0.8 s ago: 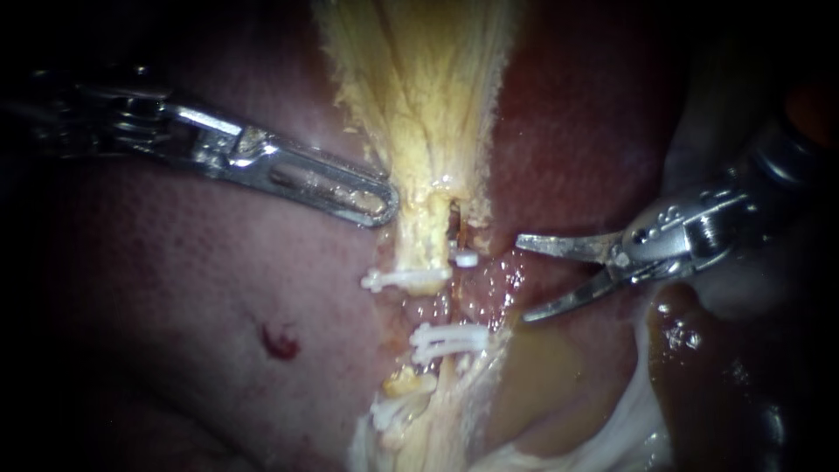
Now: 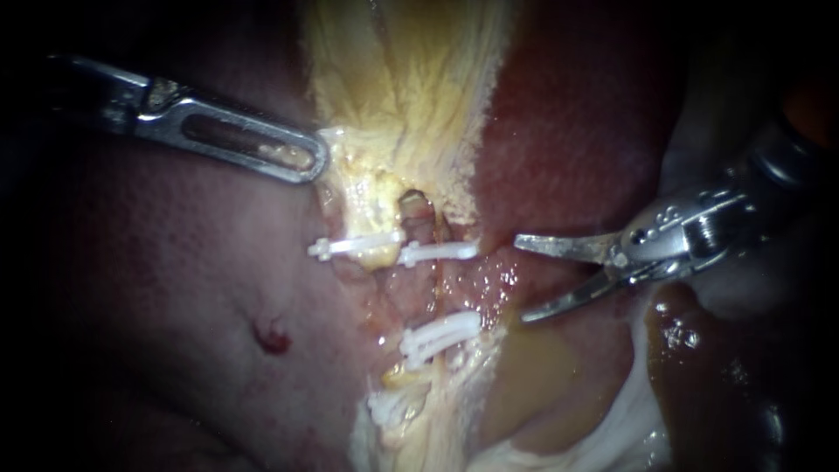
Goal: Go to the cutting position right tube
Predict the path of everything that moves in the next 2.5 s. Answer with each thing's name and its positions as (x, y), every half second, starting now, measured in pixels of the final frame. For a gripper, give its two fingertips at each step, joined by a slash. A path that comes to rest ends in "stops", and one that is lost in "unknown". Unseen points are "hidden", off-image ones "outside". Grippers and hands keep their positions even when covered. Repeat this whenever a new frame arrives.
white surgical clip: (438, 253) (440, 253) (442, 253) (441, 255) (436, 258) (427, 269)
pair of white surgical clips: (440, 337) (441, 337) (441, 339) (437, 344) (434, 348) (427, 357)
right gripper: (515, 241)/(522, 319) (472, 256)/(468, 325) (431, 266)/(429, 330) (396, 274)/(413, 337) (371, 297)/(392, 362) (349, 312)/(375, 378)

